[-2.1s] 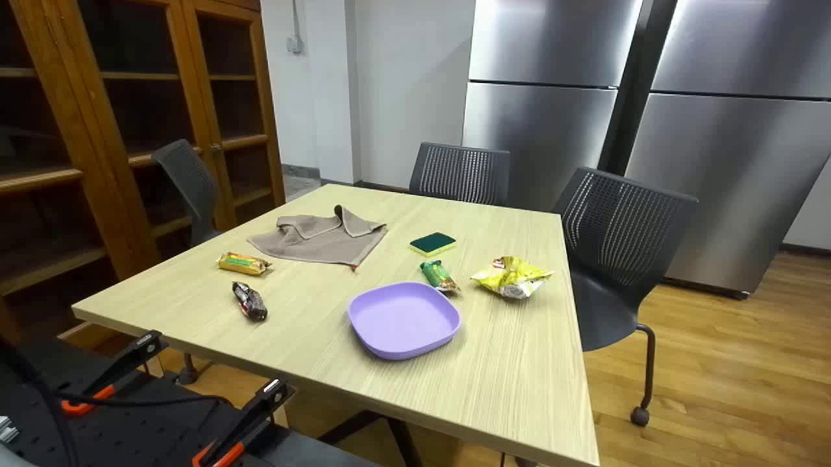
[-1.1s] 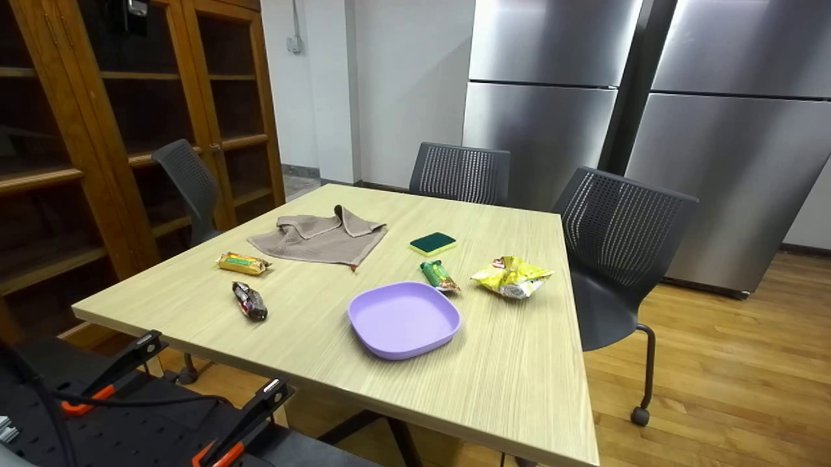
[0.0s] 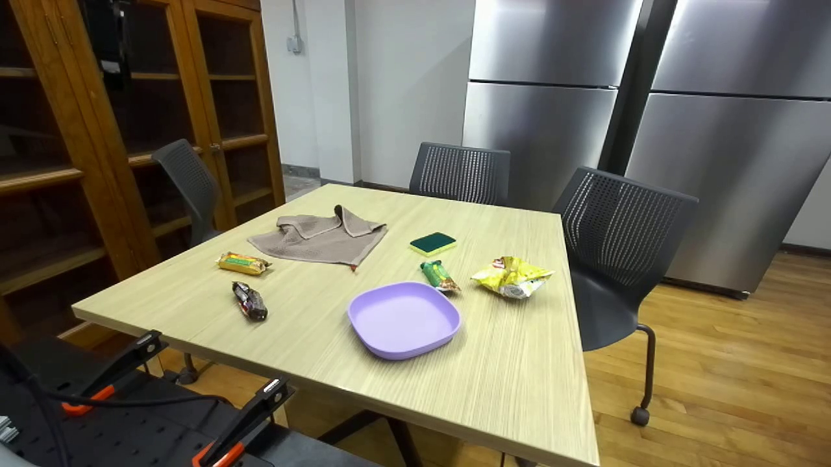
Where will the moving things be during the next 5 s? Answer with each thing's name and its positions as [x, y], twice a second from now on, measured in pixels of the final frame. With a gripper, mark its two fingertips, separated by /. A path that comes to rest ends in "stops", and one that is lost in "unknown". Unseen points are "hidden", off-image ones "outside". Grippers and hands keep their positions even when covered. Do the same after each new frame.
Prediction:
gripper: [124, 89]/[126, 83] [130, 117]/[143, 107] [139, 140]/[158, 129] [159, 174]/[179, 163] [178, 199]/[201, 187] [182, 207]/[205, 194] [184, 208]/[208, 196] [199, 221]/[221, 205] [210, 242]/[231, 226] [224, 258]/[244, 242] [228, 266]/[247, 250]

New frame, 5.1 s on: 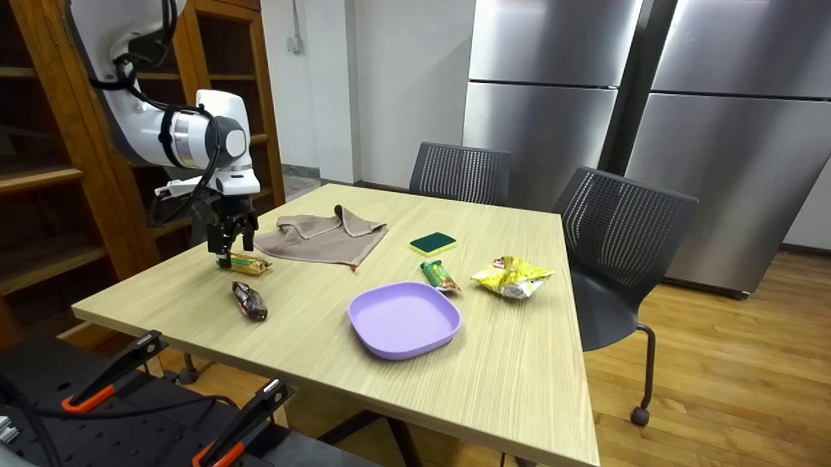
yellow granola bar: [244, 265] [243, 265] [244, 260] [250, 255] [266, 248] [281, 242] [308, 243] [337, 252] [355, 263] [371, 275] [386, 286]
gripper: [228, 266]/[247, 251] [233, 270]/[247, 258] [236, 268]/[243, 261] [240, 257]/[246, 250] [255, 247]/[259, 241] [273, 248]/[278, 242] [301, 251]/[304, 245] [330, 259]/[329, 253] [358, 270]/[355, 264] [370, 284]/[366, 278] [381, 296]/[376, 291]

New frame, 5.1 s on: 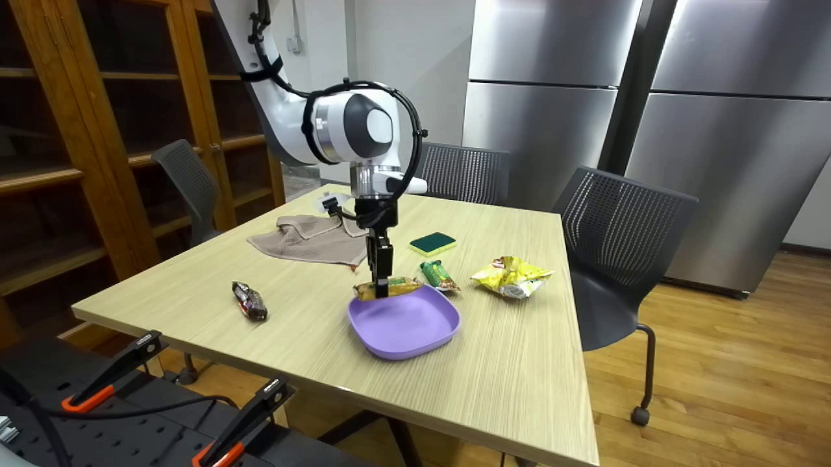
yellow granola bar: [388, 288] [394, 294] [398, 298] stops
gripper: [382, 297]/[378, 292] [389, 304]/[384, 298] [393, 306]/[388, 300] [399, 305]/[388, 294] [402, 298]/[390, 287] [395, 287]/[383, 276] [365, 277]/[356, 268] [323, 271]/[319, 261] [287, 274]/[289, 264] [265, 278]/[272, 267] [231, 292]/[248, 276]

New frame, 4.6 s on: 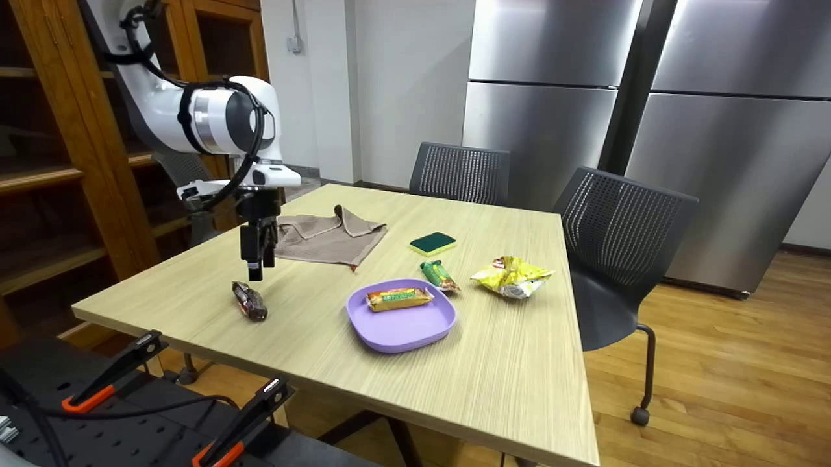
gripper: [259, 280]/[268, 267] [225, 295]/[245, 279] [211, 300]/[240, 281] [218, 297]/[249, 277] [222, 301]/[255, 280] [222, 308]/[258, 285] [223, 308]/[260, 286] [224, 309]/[261, 287] [233, 307]/[248, 298] [238, 304]/[243, 301] [254, 296]/[259, 292]

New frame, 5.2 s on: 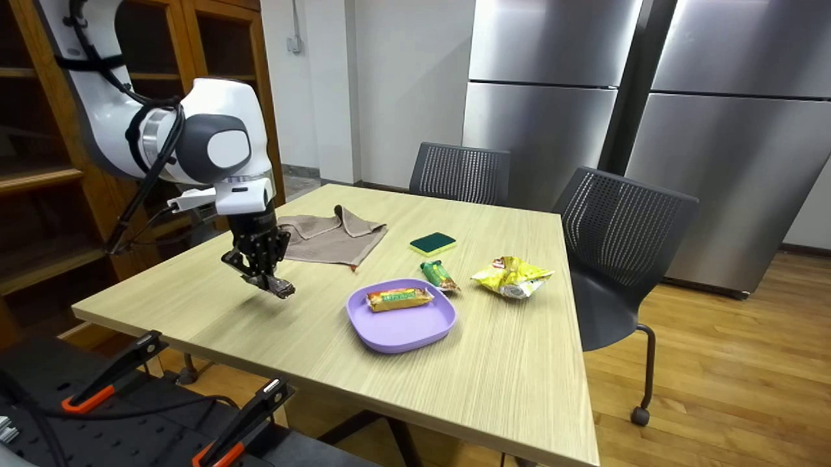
dark brown candy bar: [267, 283] [290, 267] [312, 262] [332, 259] [357, 266] [380, 274] [388, 280] [397, 286] [405, 291] [409, 294] [407, 306]
gripper: [263, 288]/[268, 285] [285, 272]/[289, 269] [308, 268]/[311, 265] [328, 265]/[331, 262] [360, 272]/[361, 269] [379, 282]/[379, 280] [394, 286]/[394, 284] [400, 291]/[400, 288] [404, 301]/[403, 299] [408, 303]/[406, 300] [410, 306]/[404, 296]

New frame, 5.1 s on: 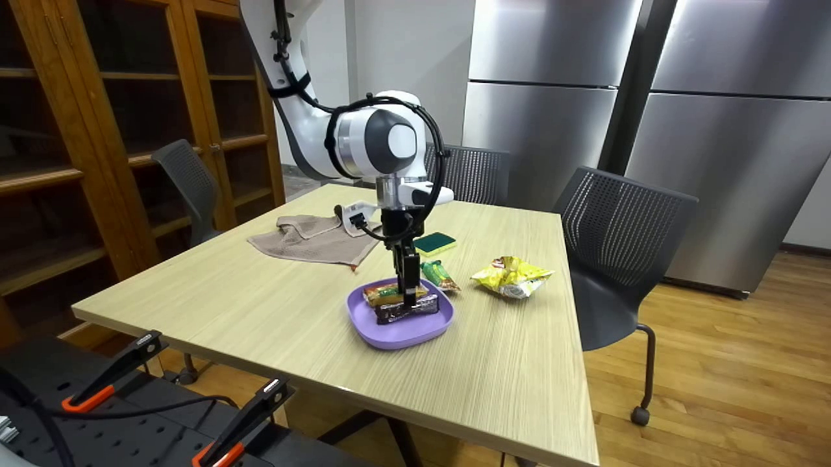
gripper: [411, 306]/[403, 295] [412, 301]/[401, 286] [403, 295]/[392, 280] [369, 286]/[363, 272] [339, 284]/[340, 270] [325, 289]/[328, 276] [325, 289]/[328, 276] [326, 289]/[329, 275] [348, 278]/[351, 264] [374, 266]/[376, 252] [393, 261]/[395, 246]

